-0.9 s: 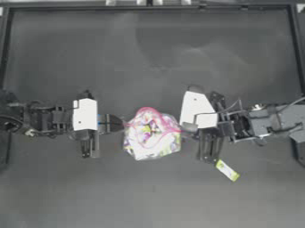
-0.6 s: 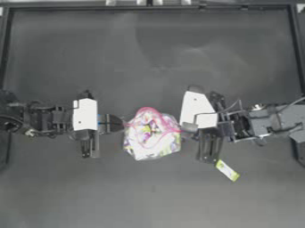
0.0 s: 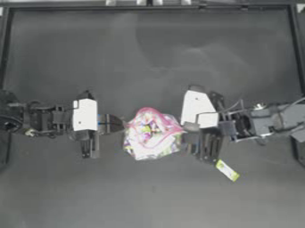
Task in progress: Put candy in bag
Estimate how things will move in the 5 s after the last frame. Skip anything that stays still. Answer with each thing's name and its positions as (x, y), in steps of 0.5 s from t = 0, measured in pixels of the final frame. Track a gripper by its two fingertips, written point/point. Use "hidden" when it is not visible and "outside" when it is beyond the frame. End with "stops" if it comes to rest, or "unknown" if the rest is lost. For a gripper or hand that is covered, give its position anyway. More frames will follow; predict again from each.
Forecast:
right gripper: (175, 118)/(175, 148) (188, 109)/(186, 140) (211, 104)/(206, 133) (231, 105)/(226, 136) (245, 118)/(238, 148) (248, 134)/(239, 160) (245, 142)/(234, 165) (236, 148)/(226, 169) (228, 153)/(219, 172) (226, 158)/(217, 175) (224, 162)/(215, 179)

